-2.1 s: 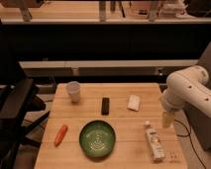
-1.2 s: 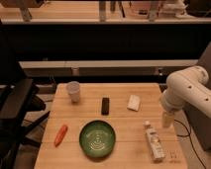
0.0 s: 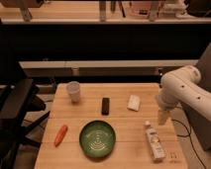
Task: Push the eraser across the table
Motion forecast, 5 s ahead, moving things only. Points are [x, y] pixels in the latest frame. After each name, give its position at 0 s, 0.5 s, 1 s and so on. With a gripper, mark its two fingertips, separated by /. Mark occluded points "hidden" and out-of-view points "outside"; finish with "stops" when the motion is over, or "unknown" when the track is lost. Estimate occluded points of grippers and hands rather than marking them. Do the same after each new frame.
robot's right gripper: [160, 121]/[154, 98] [157, 120]/[151, 97] [153, 118]/[147, 96] [149, 117]/[142, 95] [145, 115]/[138, 94] [143, 114]/[136, 93] [141, 113]/[133, 92] [140, 112]/[132, 92] [139, 111]/[131, 91] [138, 110]/[129, 90] [137, 110]/[128, 90]

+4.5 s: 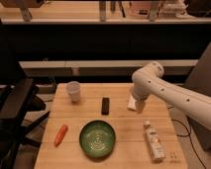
robot's right gripper: [138, 110]/[129, 90] [137, 110]/[128, 90] [136, 109]/[128, 90] [135, 108]/[127, 90] [134, 107]/[127, 91] [133, 104]/[127, 93] [130, 100]/[129, 98] [130, 102]/[129, 100] [130, 103]/[129, 101] stops

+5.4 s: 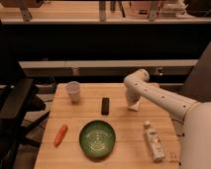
robot's right gripper: [128, 104]/[128, 103] [126, 104]/[126, 103] [123, 105]/[122, 103] [118, 106]/[117, 105] [112, 107]/[111, 106] [107, 109]/[106, 108] [104, 112]/[103, 111] [102, 113]/[100, 112] [99, 114]/[98, 113] [95, 115]/[93, 114] [96, 112]/[94, 111]

